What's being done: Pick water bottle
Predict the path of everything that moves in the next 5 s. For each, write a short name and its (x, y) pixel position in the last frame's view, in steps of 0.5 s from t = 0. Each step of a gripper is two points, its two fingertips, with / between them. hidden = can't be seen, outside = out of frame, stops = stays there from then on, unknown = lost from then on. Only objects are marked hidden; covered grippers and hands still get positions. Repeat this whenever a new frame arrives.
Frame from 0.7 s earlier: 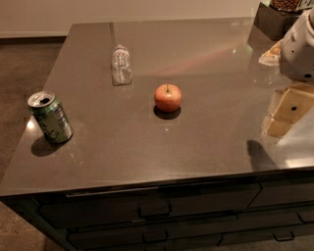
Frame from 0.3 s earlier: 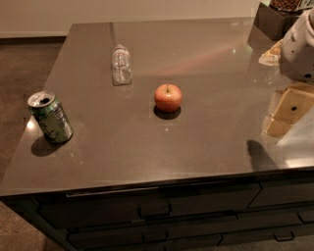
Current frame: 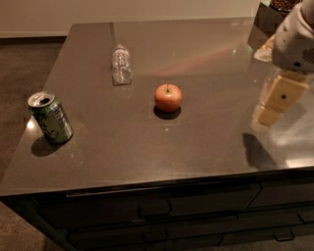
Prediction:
clear plastic water bottle: (121, 65) (121, 65) (121, 65) (121, 65) (121, 65) (121, 65) (121, 65) (122, 65) (125, 63) (122, 59) (116, 47)
robot gripper: (259, 128)/(256, 56) (229, 102)/(236, 43) (195, 84)/(213, 37) (162, 73)/(189, 36) (134, 69)/(170, 39) (116, 69)/(156, 45) (104, 73)/(147, 51) (103, 75)/(141, 55) (115, 73)/(138, 61) (117, 68)/(135, 55) (113, 55)/(132, 41)

